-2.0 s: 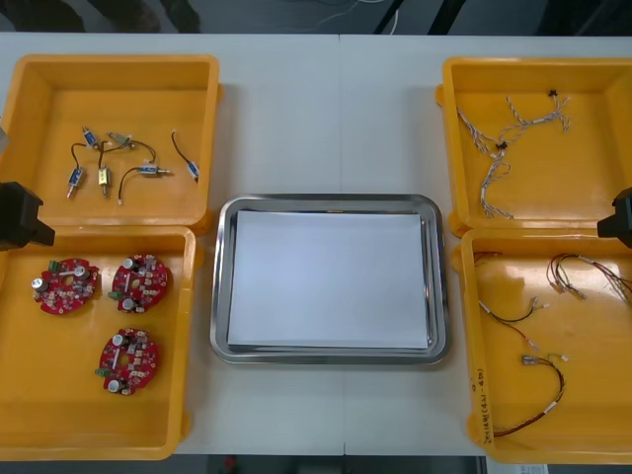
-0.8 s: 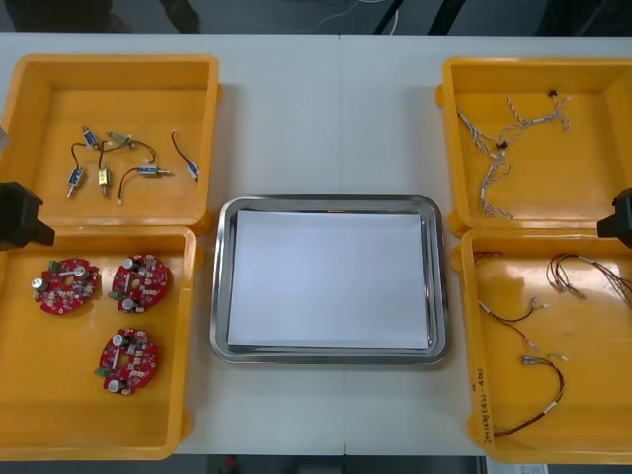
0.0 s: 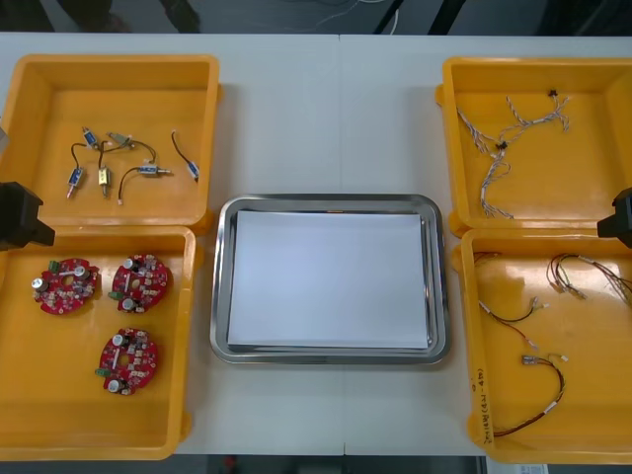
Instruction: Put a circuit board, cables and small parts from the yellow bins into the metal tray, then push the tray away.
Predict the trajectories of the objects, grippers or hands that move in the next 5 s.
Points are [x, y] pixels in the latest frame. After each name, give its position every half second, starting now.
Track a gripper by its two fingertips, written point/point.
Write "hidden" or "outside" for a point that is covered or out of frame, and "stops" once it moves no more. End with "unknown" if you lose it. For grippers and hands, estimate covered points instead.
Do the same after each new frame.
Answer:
robot's left gripper: [49, 241]/[10, 246] [49, 241]/[10, 246] [49, 241]/[10, 246] [49, 241]/[10, 246] [49, 241]/[10, 246] [50, 242]/[10, 247] [49, 256]/[9, 261] [41, 258]/[1, 264] [44, 272]/[5, 291] [53, 286]/[18, 308] [60, 305]/[32, 335]
robot's right gripper: [599, 232]/outside [599, 232]/outside [599, 232]/outside [599, 232]/outside [599, 232]/outside [599, 232]/outside [600, 233]/outside [600, 259]/outside [582, 309]/[620, 311] [558, 318]/[593, 323] [541, 331]/[574, 337]

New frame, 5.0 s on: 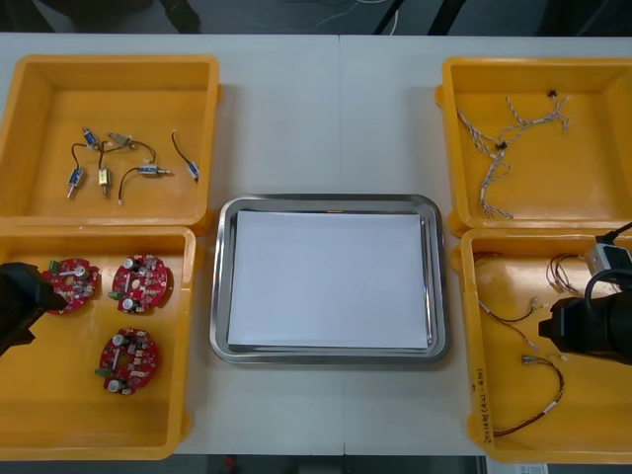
red round circuit board: [128, 361] [128, 361] [128, 361] [128, 361] [128, 361] [128, 363] [120, 366] [111, 370] [96, 360] [71, 330] [92, 299]
red and black wire harness: [543, 393] [543, 393] [544, 393] [546, 393] [543, 390] [545, 384] [555, 372] [567, 358] [577, 348] [581, 342] [584, 340]
robot's left gripper: [60, 305]/[32, 335] [70, 312]/[48, 345] [87, 332]/[66, 364] [97, 341]/[78, 372] [107, 351]/[89, 382] [112, 362]/[93, 392] [104, 376]/[100, 382] [103, 375]/[100, 380] [61, 358]/[56, 364] [37, 315]/[32, 320] [90, 277]/[83, 279]
robot's right gripper: [541, 331]/[574, 337] [528, 347]/[560, 352] [519, 355]/[551, 360] [513, 358]/[545, 361] [521, 359]/[542, 361] [531, 360]/[535, 360] [555, 356]/[559, 357] [564, 337]/[569, 337] [586, 315]/[591, 316] [589, 311]/[594, 312] [575, 307]/[611, 315]

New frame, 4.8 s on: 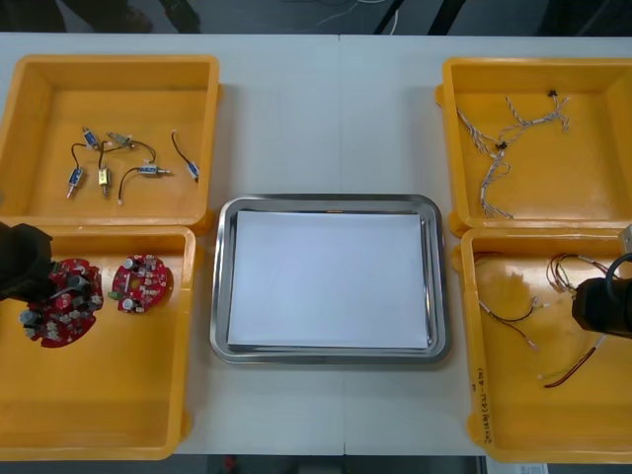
red round circuit board: [60, 311] [139, 281] [210, 287] [254, 303] [257, 309] [260, 309] [263, 309] stops
robot's left gripper: [49, 292]/[42, 295] [131, 259]/[125, 259] [227, 248]/[220, 248] [249, 277]/[243, 277] [253, 286]/[247, 285] [258, 288]/[252, 287] [258, 291]/[252, 290] [276, 289]/[246, 287] [275, 277]/[243, 277] [249, 250]/[214, 255] [201, 223]/[165, 232]
robot's right gripper: [574, 308]/[607, 314] [580, 309]/[616, 318] [614, 302]/outside [616, 304]/outside [609, 316]/outside [584, 314]/[613, 335] [581, 327]/[609, 350] [579, 332]/[606, 354] [580, 331]/[607, 353] [577, 329]/[603, 351] [588, 339]/[589, 340]

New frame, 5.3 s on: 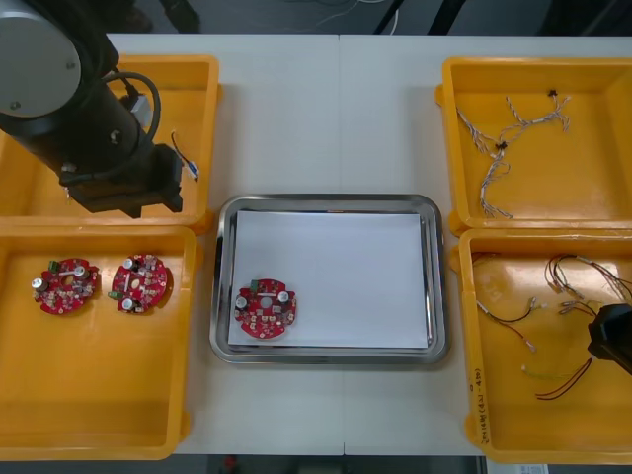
red and black wire harness: [579, 347] [600, 326] [622, 305] [620, 273] [581, 252] [519, 254] [460, 259] [420, 273] [397, 291] [385, 303] [378, 312]
robot's left gripper: [177, 210]/[142, 215] [129, 187]/[95, 195] [64, 171]/[29, 178] [53, 148]/[17, 151] [48, 147]/[13, 152] [52, 167]/[18, 170] [55, 167]/[22, 171] [73, 172]/[42, 176] [89, 181]/[60, 184] [96, 181]/[66, 183] [97, 178]/[68, 181]
robot's right gripper: [592, 349]/[592, 350] outside outside outside [580, 231]/[581, 231] [513, 231]/[514, 230] [450, 241]/[451, 240] [401, 252]/[401, 251] [387, 272]/[388, 272] [375, 290]/[375, 289] [365, 305]/[366, 304]

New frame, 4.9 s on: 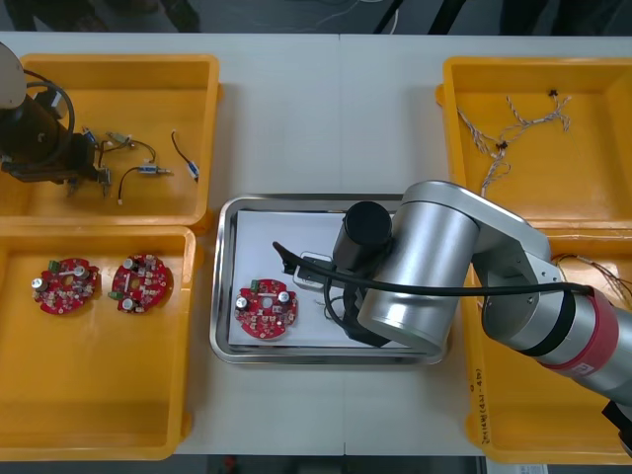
small blue solenoid with lead: [76, 175] [76, 175] [78, 175] [79, 176] [77, 171] [63, 150] [80, 130] [132, 147] [188, 183] [245, 220] [268, 236]
robot's left gripper: [97, 179]/[68, 182] [98, 176]/[69, 179] [97, 184]/[68, 187] [88, 185]/[78, 186] [88, 188]/[78, 189] [70, 160]/[60, 161] [83, 136]/[71, 136] [157, 155]/[144, 154] [254, 200]/[242, 202] [276, 232]/[265, 232] [277, 245]/[267, 245]
robot's right gripper: [365, 304]/[365, 303] [365, 304]/[365, 304] [364, 317]/[371, 286] [362, 304]/[370, 272] [380, 283]/[392, 250] [380, 204]/[404, 179] [450, 136]/[481, 120] [517, 121]/[552, 113] [549, 144]/[585, 142] [544, 129]/[578, 132] [539, 116]/[572, 122]

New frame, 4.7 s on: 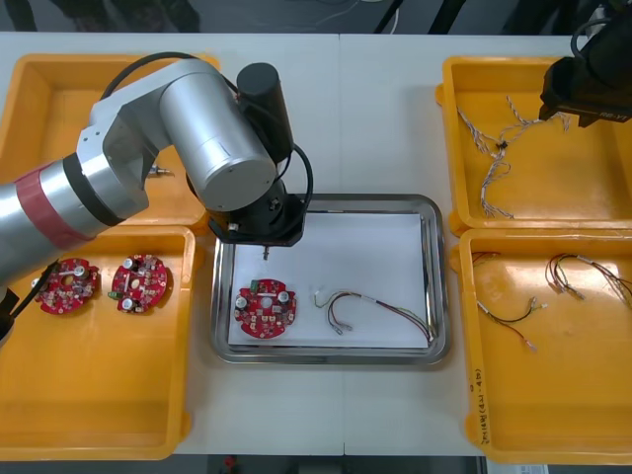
white twisted cable: [495, 183] [495, 183] [495, 183] [495, 183] [495, 183] [498, 182] [520, 179] [546, 175] [554, 170] stops
robot's left gripper: [278, 241]/[267, 241] [277, 244]/[267, 244] [285, 247]/[255, 245] [286, 246]/[255, 245] [279, 235]/[246, 234] [227, 201]/[191, 205] [170, 158]/[134, 163] [126, 157]/[90, 165] [107, 171]/[73, 177] [97, 167]/[63, 173] [95, 160]/[63, 167]
robot's right gripper: [542, 120]/[576, 126] [526, 121]/[559, 127] [502, 133]/[533, 140] [491, 156]/[519, 163] [501, 170]/[505, 171] [505, 169]/[506, 169] [534, 159]/[534, 159] [567, 150]/[568, 150] [578, 142]/[579, 143] [568, 138]/[589, 147] [565, 143]/[594, 156]

